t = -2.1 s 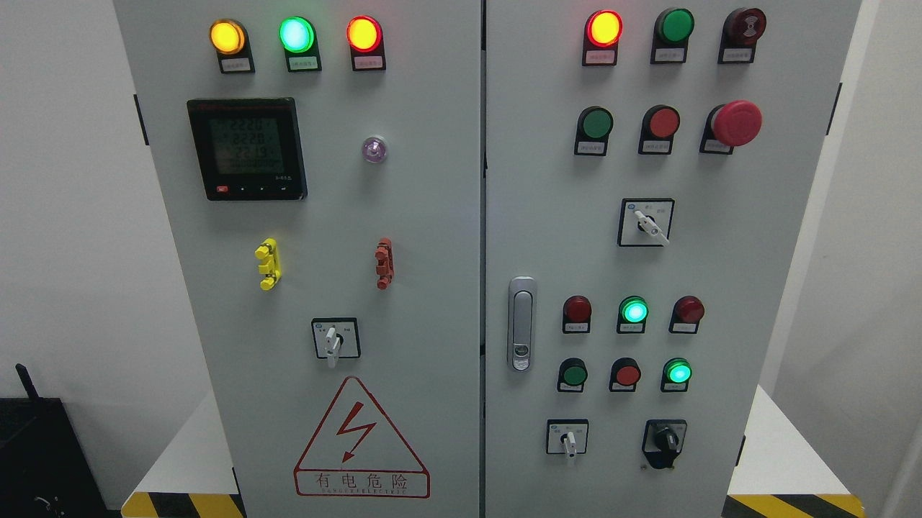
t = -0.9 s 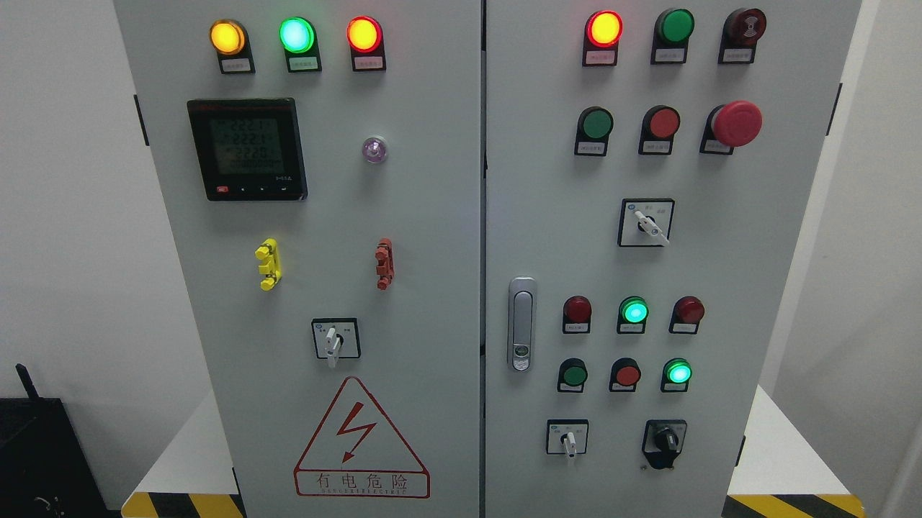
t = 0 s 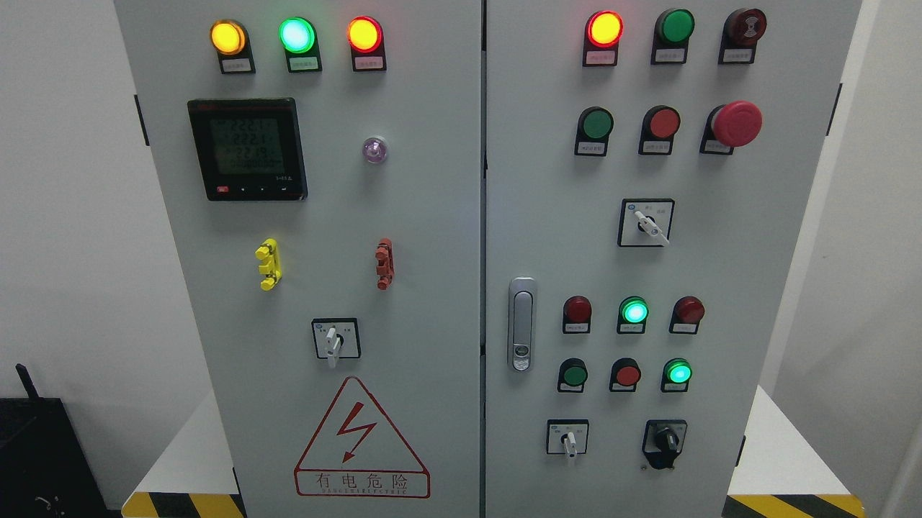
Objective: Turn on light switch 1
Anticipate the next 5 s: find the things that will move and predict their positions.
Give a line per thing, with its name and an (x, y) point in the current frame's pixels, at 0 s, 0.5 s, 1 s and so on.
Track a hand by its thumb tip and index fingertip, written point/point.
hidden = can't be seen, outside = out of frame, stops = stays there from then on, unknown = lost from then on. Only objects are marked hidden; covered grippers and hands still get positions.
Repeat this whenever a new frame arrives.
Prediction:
grey five-fingered robot hand: outside outside outside outside outside (313, 460)/(287, 460) (318, 439)/(291, 440) (328, 416)/(300, 418) (332, 395)/(303, 400) (334, 385)/(305, 389) (337, 375)/(307, 379)

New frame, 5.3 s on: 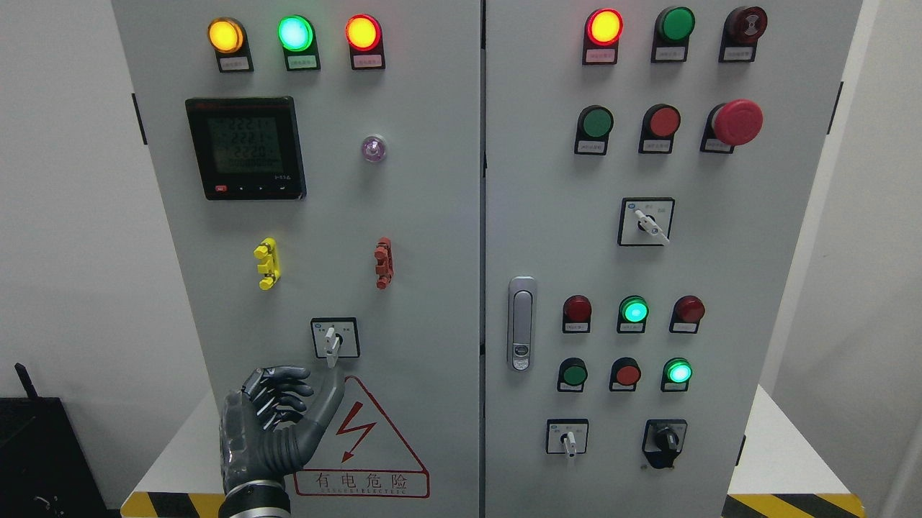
grey five-fingered robot hand: (339, 368)/(308, 373) (339, 362)/(307, 368) (340, 356)/(310, 362) (343, 352)/(313, 356) (347, 349)/(316, 354) (347, 347)/(320, 354) (345, 346)/(321, 355) stops

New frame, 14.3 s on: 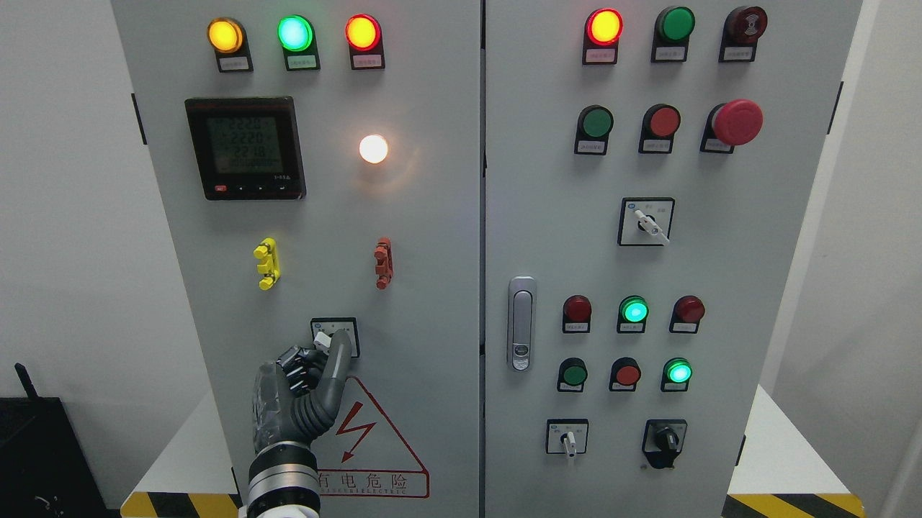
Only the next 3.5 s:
grey five-fingered robot hand: (343, 331)/(323, 354) (341, 335)/(322, 360) (338, 339)/(321, 366) (337, 350)/(319, 379) (328, 416)/(309, 437) (317, 482)/(300, 494) outside outside

